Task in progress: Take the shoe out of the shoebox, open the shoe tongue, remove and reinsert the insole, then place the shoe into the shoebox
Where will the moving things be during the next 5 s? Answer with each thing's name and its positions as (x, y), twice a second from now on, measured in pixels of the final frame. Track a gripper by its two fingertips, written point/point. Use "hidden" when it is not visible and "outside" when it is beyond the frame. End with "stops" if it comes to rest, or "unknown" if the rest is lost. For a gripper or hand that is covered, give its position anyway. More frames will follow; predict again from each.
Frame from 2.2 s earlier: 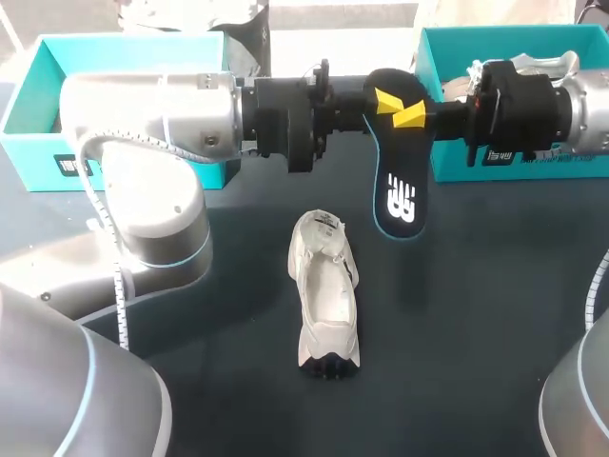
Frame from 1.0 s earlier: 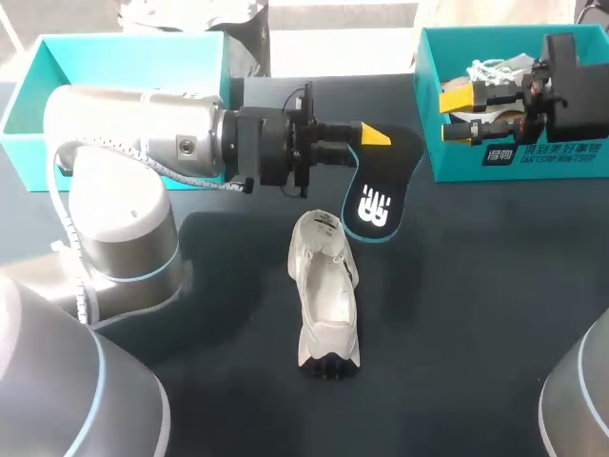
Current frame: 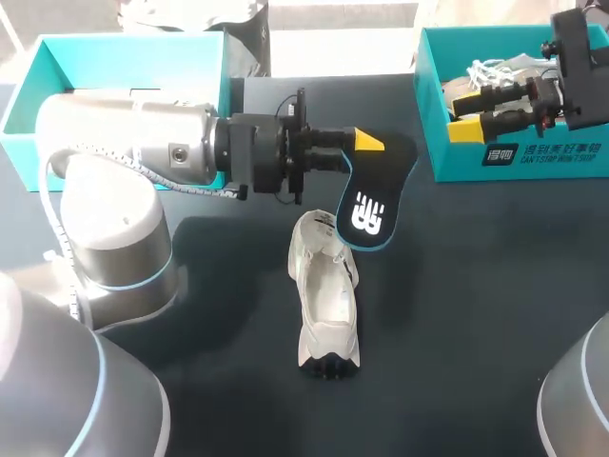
black insole with white logo: (377, 189) (377, 189) (371, 195) (343, 226) (314, 258) (292, 287) (295, 308) (298, 329) stops
robot's left gripper: (382, 153)/(382, 157) (382, 153)/(382, 157) (382, 153)/(382, 157) (383, 153)/(382, 158) (352, 194)/(352, 199) (311, 263)/(312, 267) (311, 305)/(311, 309) (313, 303)/(313, 307) (310, 303)/(310, 308) (309, 294)/(309, 299) (313, 294)/(313, 298)
robot's right gripper: (447, 137)/(451, 116) (447, 149)/(449, 105) (450, 158)/(453, 103) (445, 211)/(443, 151) (446, 218)/(440, 159) (420, 290)/(408, 234) (401, 331)/(388, 277) (393, 328)/(380, 275) (394, 312)/(377, 261) (367, 308)/(358, 257) (363, 317)/(355, 266)

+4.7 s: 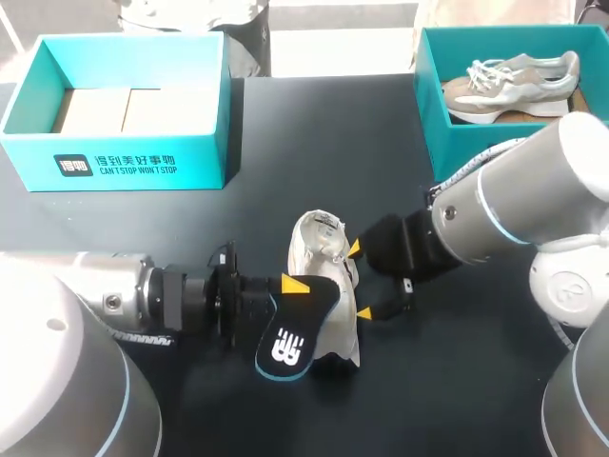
black insole with white logo: (298, 326) (306, 329) (314, 330) (314, 328) (321, 318) (326, 314) (334, 316) (333, 310) (331, 302) (330, 294) (331, 301)
robot's left gripper: (309, 295)/(309, 299) (318, 296)/(317, 300) (328, 311)/(327, 315) (321, 312)/(321, 316) (328, 305)/(328, 309) (327, 296)/(327, 300) (332, 282)/(332, 302) (333, 280)/(333, 305) (326, 304)/(326, 309) (325, 299)/(325, 302) (329, 286)/(329, 307)

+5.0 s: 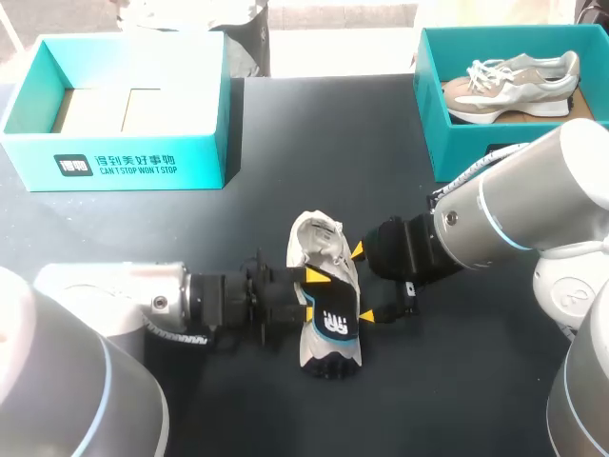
black insole with white logo: (331, 301) (329, 290) (330, 284) (331, 282) (330, 283) stops
robot's left gripper: (329, 286)/(329, 307) (327, 299)/(327, 306) (327, 300)/(327, 303) (330, 284)/(331, 302) (327, 304)/(327, 309) (328, 297)/(328, 300) (332, 292)/(332, 310) (330, 308)/(330, 311) (333, 294)/(332, 316) (324, 270)/(323, 314) (315, 246)/(304, 302)

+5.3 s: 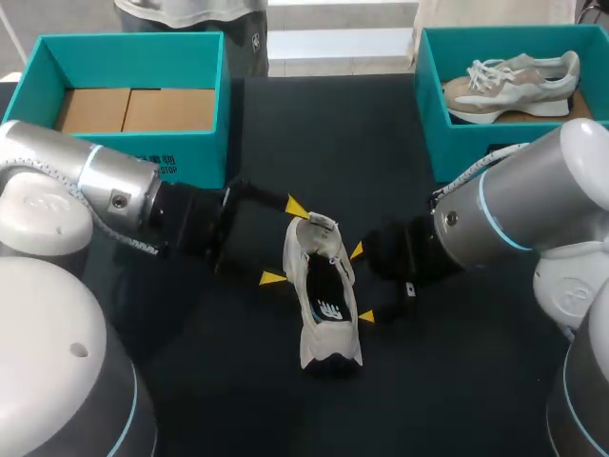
robot's left gripper: (307, 223)/(289, 277) (309, 218)/(281, 269) (310, 218)/(282, 268) (306, 219)/(274, 266) (278, 231)/(258, 245) (275, 241)/(274, 241) (307, 285)/(305, 285) (321, 287)/(320, 287) (322, 294)/(321, 294) (325, 303)/(324, 303) (328, 314)/(327, 315)
robot's right gripper: (364, 317)/(356, 265) (376, 306)/(368, 255) (444, 268)/(427, 219) (496, 230)/(473, 179) (508, 225)/(484, 173) stops

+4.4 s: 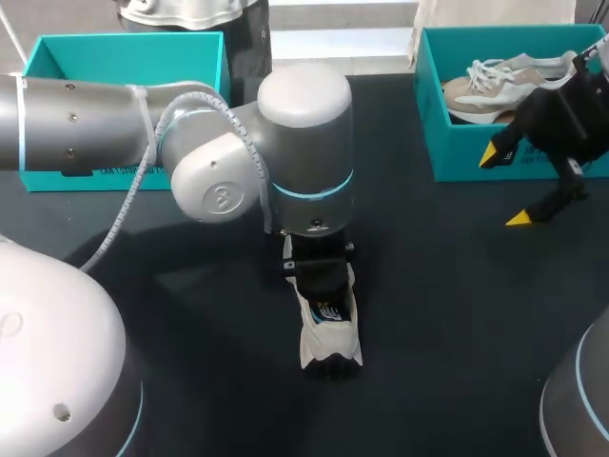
robot's left gripper: (323, 303)/(322, 303) (329, 308)/(328, 308) (332, 327)/(331, 327) (333, 333)/(332, 333) (334, 336)/(333, 336) (322, 298)/(321, 298) (334, 284)/(308, 288) (351, 288)/(299, 292) (352, 274)/(299, 279) (344, 237)/(290, 242) (332, 227)/(303, 230)

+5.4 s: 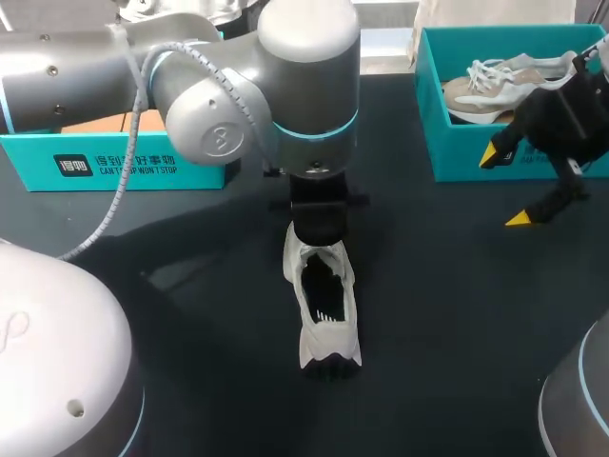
robot's left gripper: (329, 242)/(313, 244) (331, 258)/(315, 260) (326, 278)/(315, 280) (326, 275)/(310, 279) (324, 255)/(289, 272) (331, 251)/(283, 278) (320, 251)/(291, 294) (310, 253)/(304, 302) (324, 295)/(322, 346) (329, 320)/(330, 372) (330, 326)/(334, 376)

